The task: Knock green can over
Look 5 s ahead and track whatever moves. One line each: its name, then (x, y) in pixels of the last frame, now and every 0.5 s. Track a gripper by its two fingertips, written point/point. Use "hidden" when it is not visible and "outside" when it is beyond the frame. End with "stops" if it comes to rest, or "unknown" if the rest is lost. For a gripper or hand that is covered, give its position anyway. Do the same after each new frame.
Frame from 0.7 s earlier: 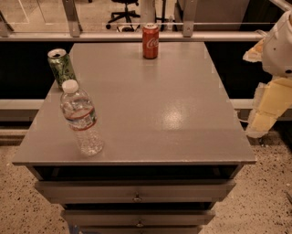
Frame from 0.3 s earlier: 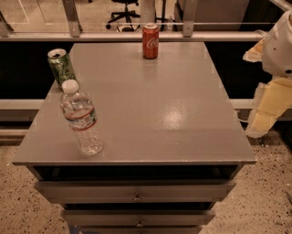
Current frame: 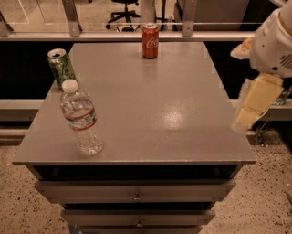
green can: (63, 69) (63, 69) (63, 69) (63, 69) (63, 69) (63, 69) (63, 69) (63, 69) (63, 69) (61, 70) (74, 68)
robot gripper: (238, 129)/(232, 54) (190, 112)/(192, 45) (152, 100)/(161, 38) (121, 93)/(136, 36) (96, 90)/(118, 38) (63, 83)/(91, 40) (54, 81)/(82, 46) (47, 82)/(74, 51) (40, 81)/(63, 55) (47, 74)/(55, 61) (61, 73)/(68, 60)

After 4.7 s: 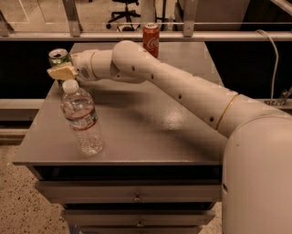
green can: (63, 69) (80, 67) (97, 65) (112, 66) (121, 75) (115, 77) (106, 82) (103, 87) (99, 91) stops
robot gripper: (49, 73)/(57, 60) (67, 73)/(74, 59) (86, 73)/(91, 58) (102, 76)/(106, 60) (114, 87)/(117, 69) (109, 89)/(112, 70) (100, 95)/(104, 76) (98, 103)/(102, 74) (95, 111)/(100, 72) (98, 110)/(103, 71) (103, 108)/(109, 68)

